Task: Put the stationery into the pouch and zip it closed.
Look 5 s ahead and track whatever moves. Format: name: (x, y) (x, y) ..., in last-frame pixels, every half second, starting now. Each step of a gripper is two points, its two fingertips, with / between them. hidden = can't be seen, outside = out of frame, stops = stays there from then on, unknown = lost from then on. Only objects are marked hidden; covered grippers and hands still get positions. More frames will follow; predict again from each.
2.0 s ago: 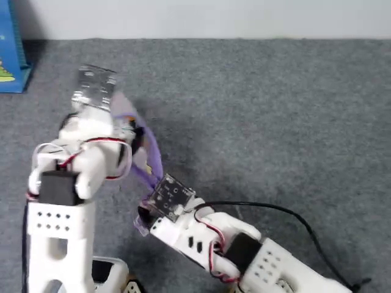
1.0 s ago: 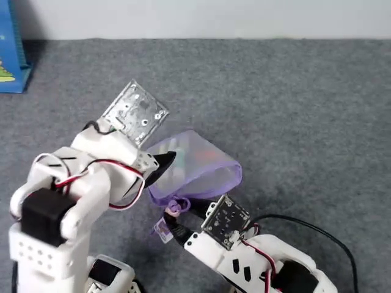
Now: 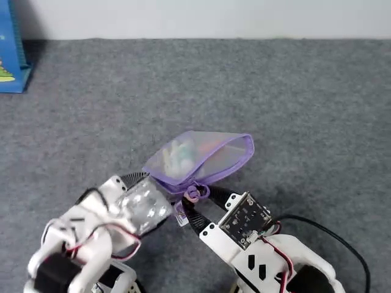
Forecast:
purple mesh zipper pouch: (198, 160) (200, 159) (201, 159) (197, 156) (188, 164) (186, 168) (189, 168) (190, 169) (187, 166) (182, 160) (159, 158)
orange and black marker: (191, 154) (192, 154) (193, 154) (189, 152) (177, 162) (175, 164) (176, 164) (177, 164) hidden hidden (164, 177)
left gripper: (150, 173)/(177, 203) (159, 164)/(185, 192) (178, 167)/(193, 193) (186, 166)/(192, 181) (182, 177)/(186, 186) (181, 183)/(186, 189) (182, 184)/(188, 191) (183, 185)/(189, 192) (171, 179)/(185, 190) (149, 170)/(179, 184) (106, 146)/(147, 154)
right gripper: (183, 198)/(195, 187) (183, 197)/(195, 186) (187, 198)/(200, 187) (194, 194)/(206, 184) (221, 176)/(232, 167) (255, 156)/(268, 147) (280, 144)/(294, 135) (291, 144)/(306, 134) (291, 152)/(320, 142) (287, 163)/(338, 155) (285, 179)/(349, 171)

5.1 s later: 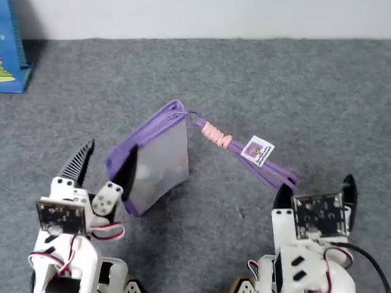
purple mesh zipper pouch: (152, 158) (149, 154) (156, 157) (157, 153) (153, 133) stops
orange and black marker: (164, 177) (163, 179) (168, 182) (167, 175) (158, 148) stops
left gripper: (94, 140)/(137, 145) (58, 139)/(101, 136) (63, 141)/(106, 139) (76, 140)/(114, 140) (97, 155)/(123, 158) (100, 165)/(113, 167) (107, 177)/(116, 178) (110, 186)/(118, 187) (111, 196)/(118, 197) (104, 200)/(113, 200) (104, 200)/(113, 200)
right gripper: (285, 183)/(350, 175) (260, 189)/(318, 175) (217, 191)/(263, 167) (193, 178)/(231, 157) (204, 175)/(228, 163) (222, 173)/(239, 168) (234, 186)/(246, 184) (238, 196)/(248, 194) (251, 208)/(259, 206) stops

